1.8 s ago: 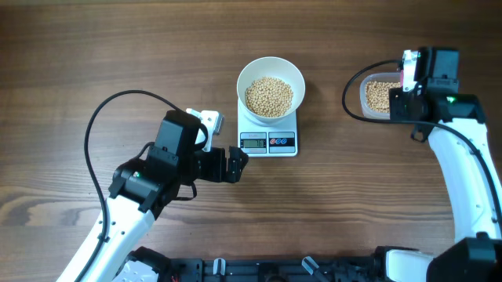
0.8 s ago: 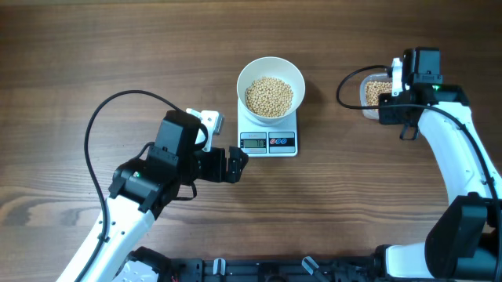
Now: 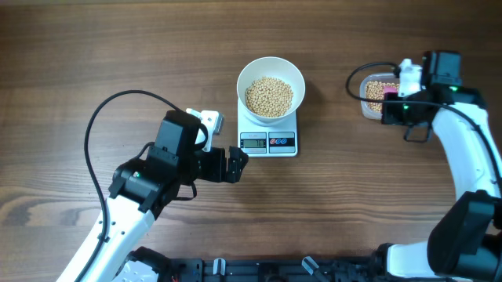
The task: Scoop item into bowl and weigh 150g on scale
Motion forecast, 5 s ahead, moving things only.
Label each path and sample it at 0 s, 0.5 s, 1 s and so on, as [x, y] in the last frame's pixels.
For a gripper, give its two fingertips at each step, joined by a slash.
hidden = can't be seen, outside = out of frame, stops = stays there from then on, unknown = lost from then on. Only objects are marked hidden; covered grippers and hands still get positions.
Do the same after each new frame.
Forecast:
pink measuring scoop: [391, 97] [389, 98] [388, 100] [391, 100] [399, 96] [407, 92] [411, 86] [347, 73] [300, 65] [291, 65] [284, 70]
robot's right gripper: [387, 112]/[387, 112] [400, 113]/[400, 113] [392, 114]/[392, 114] [400, 116]/[400, 116] [411, 113]/[411, 113] [429, 116]/[429, 116] [428, 110]/[428, 110] [366, 95]/[365, 95] [319, 82]/[319, 82] [306, 81]/[306, 81] [302, 88]/[302, 88]

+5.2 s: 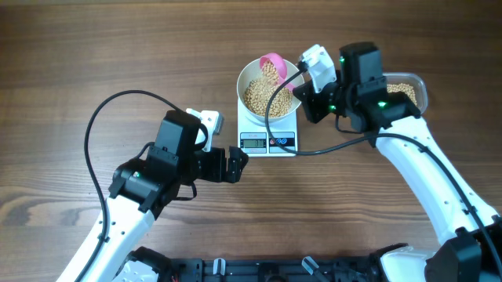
pink measuring scoop: [279, 74] [285, 67] [281, 65] [277, 63] [337, 68] [389, 76] [409, 92] [402, 91] [389, 95] [389, 100] [391, 99]
robot's right gripper: [296, 91]/[296, 91] [301, 88]/[302, 88] [303, 87]/[303, 87] [297, 84]/[297, 84] [315, 77]/[316, 77] [402, 101]/[403, 101] [415, 111]/[416, 111] [398, 109]/[398, 109] [385, 116]/[386, 116] [392, 115]/[393, 115] [400, 113]/[401, 114]

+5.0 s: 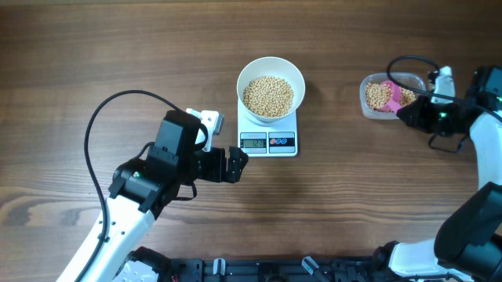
pink measuring scoop: [391, 99] [403, 97] [410, 91] [396, 73] [335, 67] [285, 66] [285, 73] [287, 68] stops
robot's right gripper: [400, 113]/[401, 114] [413, 114]/[413, 114] [425, 112]/[425, 112] [412, 96]/[412, 96] [338, 77]/[338, 77] [306, 86]/[306, 86] [302, 89]/[302, 89] stops

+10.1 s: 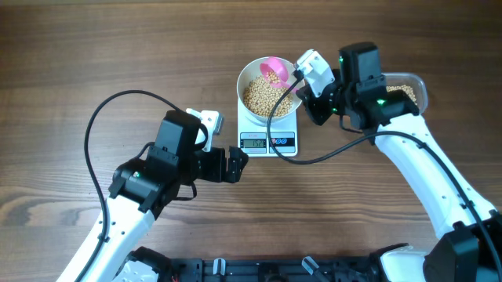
pink measuring scoop: [280, 75] [283, 71] [323, 57] [393, 60] [419, 81] hidden [346, 32] [293, 63] [278, 77] [280, 84] [279, 87]
robot's right gripper: [299, 93]/[299, 93] [295, 94]/[295, 94] [332, 75]/[332, 75] [408, 86]/[408, 86] [434, 105]/[434, 105] [428, 102]/[428, 102] [374, 55]/[374, 55] [302, 89]/[302, 88] [294, 93]/[294, 93] [296, 102]/[296, 102] [288, 106]/[288, 106]

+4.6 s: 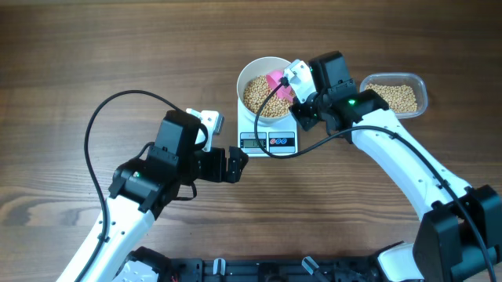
pink measuring scoop: [280, 85] [279, 87] [279, 88] [284, 72] [309, 47] [355, 42] [398, 61] [415, 82] [412, 88] [408, 94] [403, 100]
robot's right gripper: [296, 102]/[297, 102] [287, 106]/[288, 106] [288, 105]/[288, 105] [302, 88]/[302, 88] [311, 65]/[312, 65] [392, 50]/[393, 50] [415, 70]/[416, 70] [426, 101]/[426, 102] [424, 110]/[424, 110] [414, 112]/[415, 112] [403, 113]/[422, 110]

